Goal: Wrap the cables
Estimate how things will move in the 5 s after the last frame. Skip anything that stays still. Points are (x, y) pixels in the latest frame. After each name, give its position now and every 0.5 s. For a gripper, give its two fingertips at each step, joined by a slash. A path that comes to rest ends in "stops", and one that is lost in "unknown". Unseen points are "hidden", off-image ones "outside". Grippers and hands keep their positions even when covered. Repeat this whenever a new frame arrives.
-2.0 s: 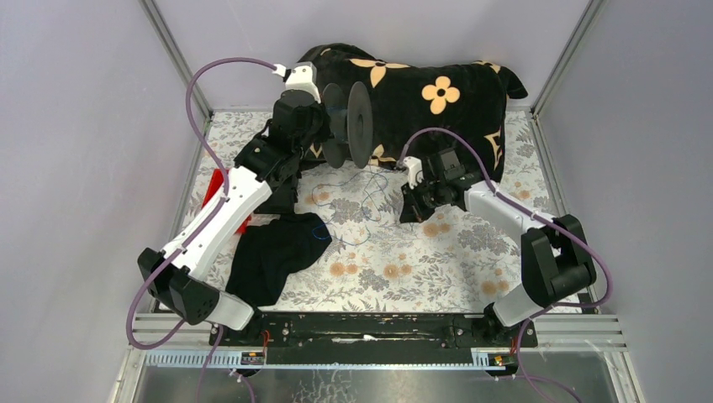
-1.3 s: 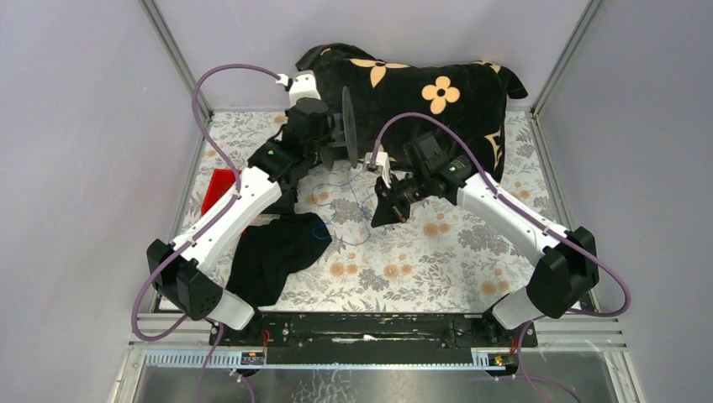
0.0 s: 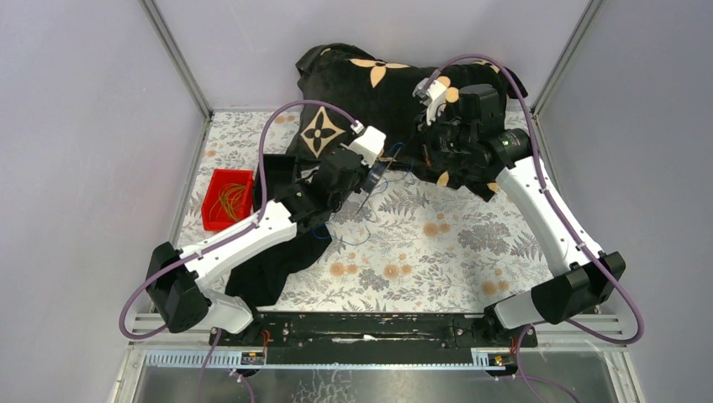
dark grey spool: (372, 178) (379, 177) (383, 178) (378, 177) (370, 165) (372, 155) (375, 149) (377, 147) (374, 144) (363, 137) (350, 135)
thin blue cable: (363, 197) (370, 192) (372, 191) (369, 195) (364, 191) (362, 191) (360, 192) (360, 193) (358, 193) (354, 197) (348, 204)
robot's left gripper: (359, 162)/(359, 162) (366, 165)/(366, 165) (373, 165)/(373, 165) (368, 162)/(368, 162) (356, 150)/(356, 150) (357, 135)/(357, 135) (356, 135)/(356, 135) (358, 133)/(358, 133) (354, 130)/(354, 130) (347, 126)/(347, 126) (329, 124)/(329, 124)
robot's right gripper: (402, 151)/(402, 151) (421, 140)/(421, 140) (424, 143)/(424, 143) (425, 165)/(426, 165) (425, 172)/(434, 168) (420, 179)/(434, 171) (411, 183)/(422, 180) (404, 169)/(410, 168) (405, 170)/(405, 170) (399, 184)/(399, 184) (375, 219)/(375, 219)

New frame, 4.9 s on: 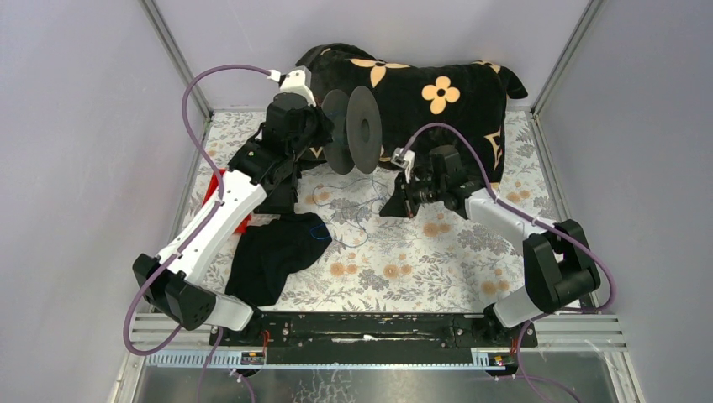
dark grey spool: (351, 130) (348, 149) (359, 155) (362, 163) (365, 170) (365, 169) (365, 168) (365, 166) (365, 164) (365, 163) (362, 160)
thin blue cable: (350, 203) (344, 207) (353, 200) (357, 200) (360, 199) (363, 198) stops
robot's left gripper: (331, 122)/(331, 122) (332, 140)/(332, 140) (342, 144)/(342, 144) (350, 152)/(350, 152) (355, 157)/(355, 157) (357, 159)/(357, 159) (356, 158)/(356, 158) (350, 146)/(350, 146) (348, 148)/(348, 148) stops
robot's right gripper: (380, 213)/(380, 213) (367, 199)/(367, 199) (376, 171)/(376, 171) (386, 154)/(386, 154) (393, 150)/(393, 150) (408, 142)/(414, 138) (414, 159)/(428, 152) (416, 170)/(431, 164) (405, 174)/(418, 170) (401, 177)/(409, 176) (407, 175)/(407, 175)

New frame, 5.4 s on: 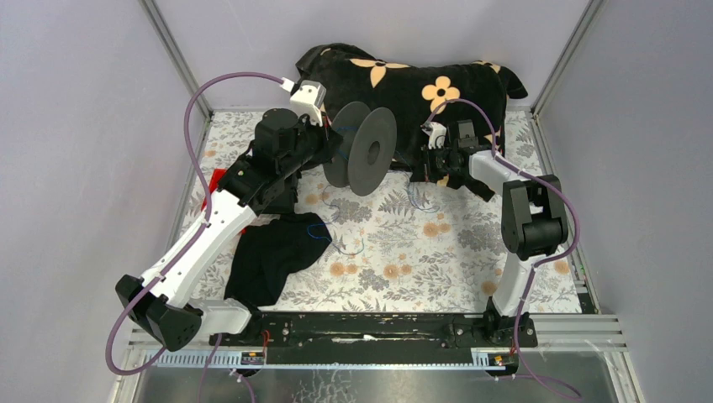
dark grey spool: (360, 148) (357, 136) (355, 128) (352, 123) (352, 130) (357, 137) (360, 143) (368, 155) (372, 166) (377, 174) (378, 177)
robot's left gripper: (341, 135)/(341, 135) (338, 124)/(338, 124) (338, 120)/(338, 120) (331, 114)/(331, 114) (333, 125)/(333, 125) (341, 128)/(341, 128) (344, 133)/(344, 133) (352, 144)/(352, 144) (357, 154)/(357, 154) (363, 163)/(363, 163) (365, 166)/(365, 166)
robot's right gripper: (411, 180)/(411, 180) (402, 200)/(402, 200) (390, 212)/(390, 212) (385, 215)/(385, 215) (381, 211)/(381, 211) (375, 200)/(375, 200) (371, 176)/(371, 176) (376, 159)/(376, 159) (386, 145)/(386, 145) (397, 140)/(397, 140) (412, 141)/(412, 141)

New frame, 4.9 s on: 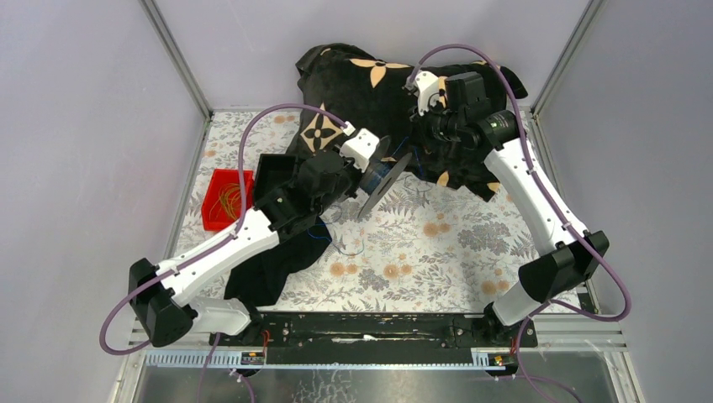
dark grey spool: (379, 177) (377, 177) (371, 180) (372, 176) (373, 173) (375, 172) (374, 167) (367, 152) (350, 144) (342, 143) (342, 149)
thin blue cable: (371, 190) (368, 193) (361, 197) (360, 196) (359, 195) (359, 195) (358, 193) (355, 191) (350, 196) (346, 198) (342, 197)
robot's left gripper: (365, 166)/(365, 166) (362, 164)/(362, 164) (359, 166)/(359, 166) (358, 162)/(358, 162) (359, 159)/(359, 159) (362, 161)/(362, 161) (356, 156)/(356, 156) (348, 137)/(348, 137) (327, 132)/(327, 132) (319, 136)/(319, 136) (320, 145)/(320, 145)
robot's right gripper: (410, 140)/(411, 140) (419, 160)/(428, 154) (421, 177)/(440, 164) (419, 179)/(438, 172) (414, 180)/(428, 178) (409, 180)/(417, 179) (413, 181)/(413, 181) (410, 187)/(410, 187) (391, 201)/(391, 201) (372, 217)/(372, 217) (352, 213)/(352, 213)

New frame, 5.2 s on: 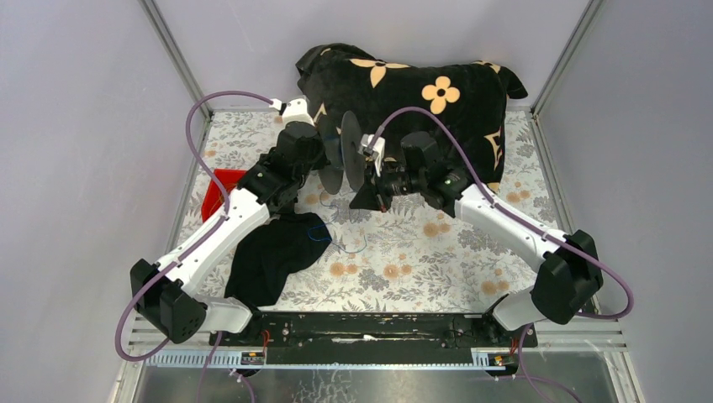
dark grey spool: (342, 151) (348, 153) (350, 158) (352, 160) (346, 169) (341, 164) (344, 151) (351, 155) (351, 153) (334, 142) (320, 135)
thin blue cable: (341, 197) (344, 195) (344, 192) (345, 190) (343, 191) (345, 187) (347, 181) (351, 181) (351, 181) (344, 178) (338, 180)
robot's left gripper: (322, 146)/(322, 146) (330, 144)/(330, 144) (335, 148)/(335, 148) (339, 151)/(339, 151) (335, 158)/(335, 158) (329, 156)/(329, 156) (326, 135)/(326, 135) (332, 142)/(332, 142) (333, 141)/(333, 141) (313, 131)/(313, 131) (301, 128)/(301, 128)
robot's right gripper: (350, 205)/(350, 205) (355, 184)/(355, 184) (357, 177)/(357, 177) (363, 165)/(363, 165) (368, 148)/(370, 146) (392, 156)/(402, 149) (391, 173)/(403, 166) (391, 188)/(402, 178) (390, 196)/(398, 187) (394, 203)/(394, 203) (371, 233)/(371, 233)

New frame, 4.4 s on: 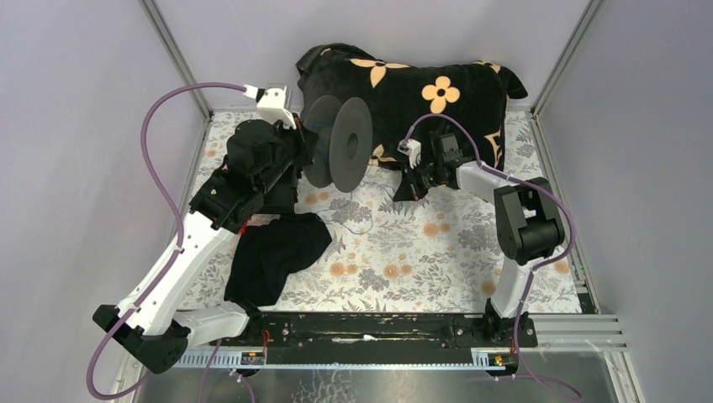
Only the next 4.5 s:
dark grey spool: (336, 143) (322, 136) (319, 135) (320, 143) (329, 160) (340, 175) (349, 184) (353, 188) (354, 177) (352, 167)
robot's left gripper: (317, 133)/(317, 133) (303, 129)/(303, 129) (299, 129)/(299, 129) (302, 136)/(302, 136) (314, 150)/(314, 150) (333, 164)/(333, 164) (339, 172)/(339, 172) (342, 177)/(342, 177) (339, 161)/(339, 161) (332, 149)/(332, 149)
robot's right gripper: (394, 199)/(394, 199) (374, 228)/(374, 228) (369, 237)/(369, 237) (373, 211)/(373, 211) (388, 165)/(388, 165) (396, 134)/(396, 134) (406, 124)/(406, 124) (415, 127)/(415, 127) (407, 160)/(407, 160) (397, 180)/(399, 179)

